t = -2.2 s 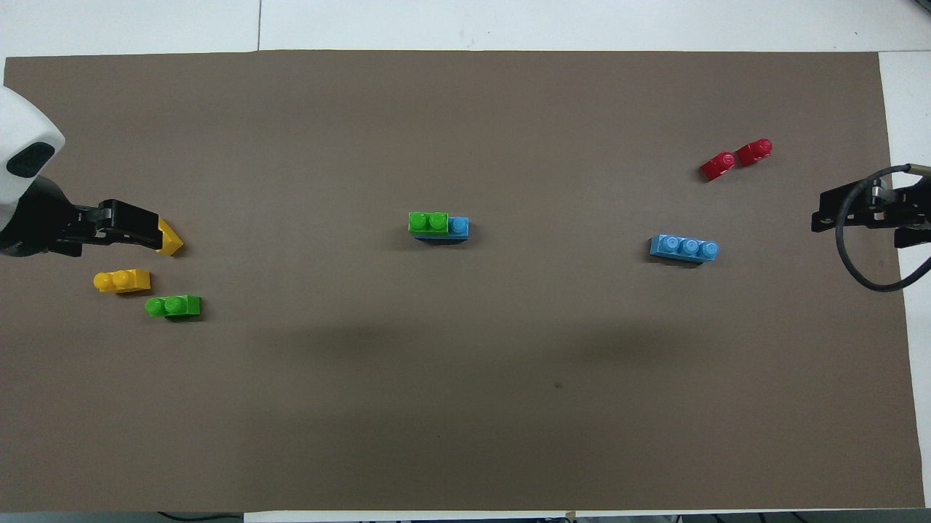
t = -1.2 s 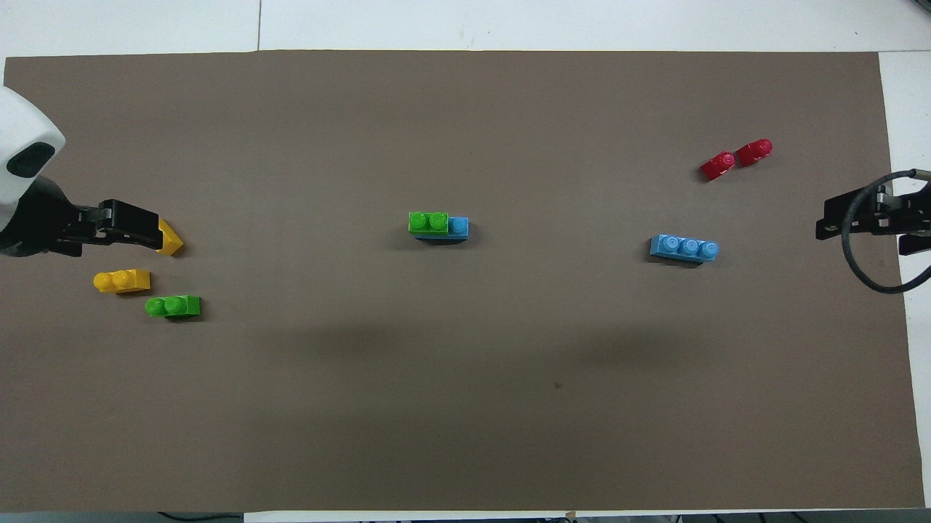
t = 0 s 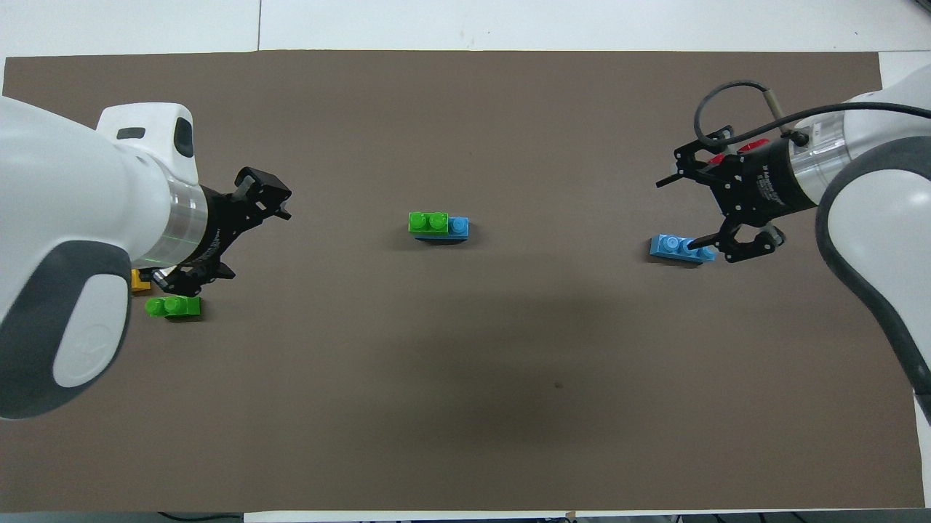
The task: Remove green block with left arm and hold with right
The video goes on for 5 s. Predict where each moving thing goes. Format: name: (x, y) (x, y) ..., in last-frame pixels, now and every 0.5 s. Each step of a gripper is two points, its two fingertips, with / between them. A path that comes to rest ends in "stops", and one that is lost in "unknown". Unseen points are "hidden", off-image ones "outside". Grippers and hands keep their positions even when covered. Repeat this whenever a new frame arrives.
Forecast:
robot's left gripper: (280, 211)/(230, 266) (333, 203)/(318, 274) (381, 212)/(379, 275) (399, 200)/(402, 259) (411, 186)/(415, 241) (409, 190)/(415, 243) (417, 196)/(424, 247) stops
robot's right gripper: (688, 241)/(659, 185) (607, 243)/(597, 187) (549, 249)/(542, 198) (520, 252)/(517, 204) (493, 258)/(492, 210) (476, 260)/(476, 214) (466, 251)/(467, 204) (464, 240)/(466, 193) (451, 242)/(453, 197) (450, 227)/(451, 209) (450, 227)/(450, 209)

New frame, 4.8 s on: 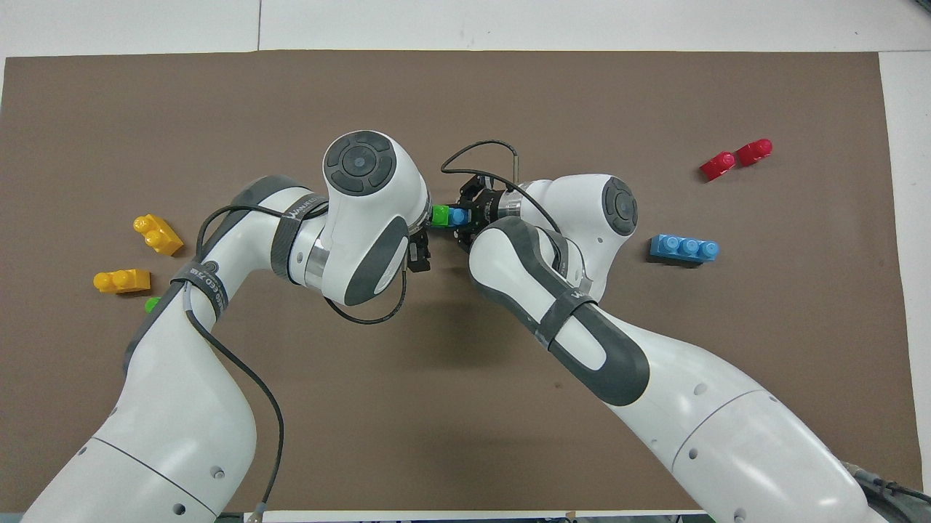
green block: (429, 215) (427, 213) (413, 201) (388, 195) (301, 223) (231, 251) (222, 256) (233, 255) stops
long blue block: (441, 219) (441, 219) (439, 217) (444, 210) (498, 182) (622, 160) (650, 168) (651, 179) (645, 185) (638, 189) (634, 189)
robot's left gripper: (415, 200)/(423, 251) (416, 202)/(421, 231) (414, 202)/(418, 221) (375, 181)/(380, 204) (282, 204)/(274, 226) (229, 234)/(216, 251) (219, 235)/(204, 250) (235, 238)/(220, 251) (239, 237)/(218, 251) (240, 217)/(197, 247) (215, 191)/(162, 220)
robot's right gripper: (450, 227)/(450, 208) (449, 227)/(450, 209) (448, 225)/(449, 206) (448, 224)/(449, 205) (511, 188)/(510, 168) (634, 171)/(631, 150) (655, 179)/(652, 159) (655, 188)/(652, 169) (647, 192)/(645, 174) (641, 198)/(639, 180) (638, 201)/(636, 181)

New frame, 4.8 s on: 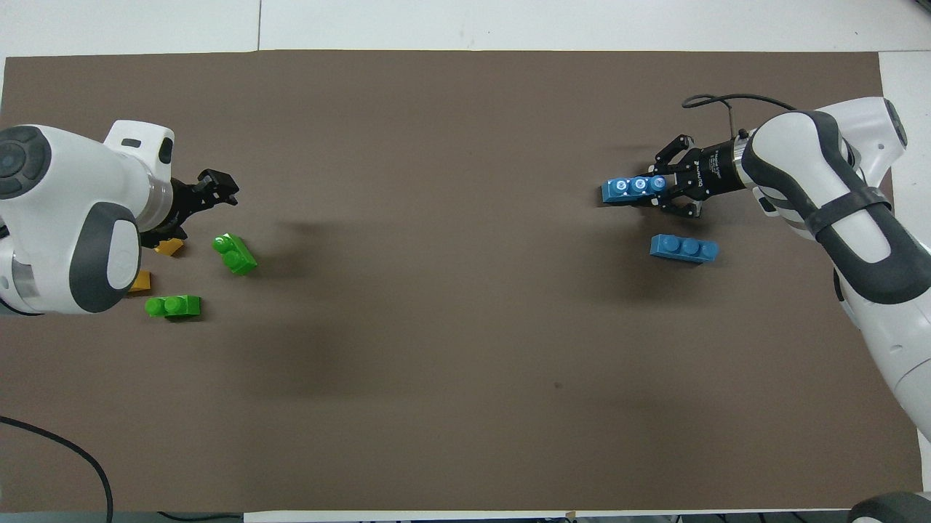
robot's left gripper: (228, 198)/(182, 230) (188, 198)/(126, 220) (144, 246)/(67, 258) (143, 269)/(65, 273) (151, 270)/(75, 275) (153, 260)/(78, 265) (152, 260)/(78, 265) (152, 261)/(78, 264) (146, 260)/(72, 265) stops
robot's right gripper: (639, 198)/(637, 180) (637, 210)/(634, 175) (657, 206)/(652, 159) (716, 201)/(707, 146) (801, 205)/(756, 166) (844, 206)/(788, 182) (878, 219)/(811, 198) (857, 223)/(780, 212) (862, 229)/(785, 217) (847, 229)/(771, 219) (841, 226)/(766, 214)

